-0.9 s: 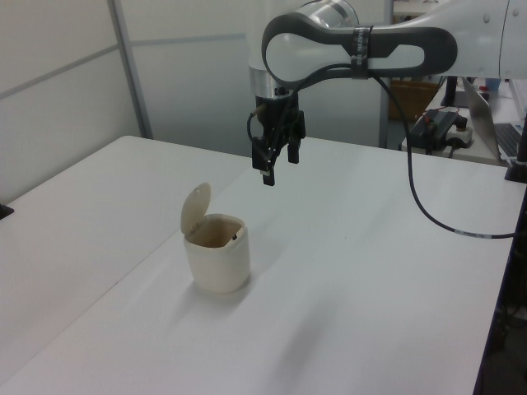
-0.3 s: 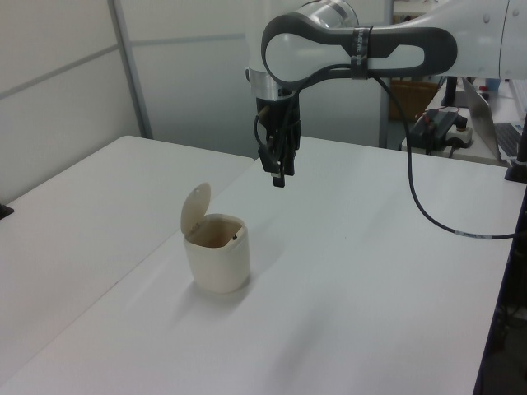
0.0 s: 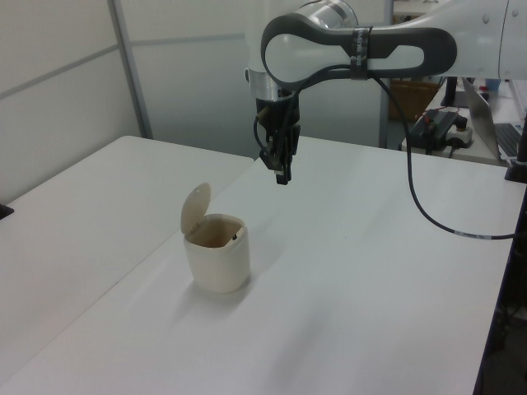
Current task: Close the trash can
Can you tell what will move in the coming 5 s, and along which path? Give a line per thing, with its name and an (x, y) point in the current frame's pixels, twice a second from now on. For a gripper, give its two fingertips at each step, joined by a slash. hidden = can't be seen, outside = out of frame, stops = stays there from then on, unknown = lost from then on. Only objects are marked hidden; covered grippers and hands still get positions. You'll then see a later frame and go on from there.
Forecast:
gripper: (286, 179)/(283, 183) (243, 175)/(243, 175) (193, 158)/(193, 158) (180, 190)/(180, 191) (183, 188)/(183, 189) (209, 196)/(209, 196) (221, 202)/(221, 202) (236, 223)/(236, 223) (238, 230)/(238, 231) (230, 229)/(230, 229) (228, 234)/(228, 234)

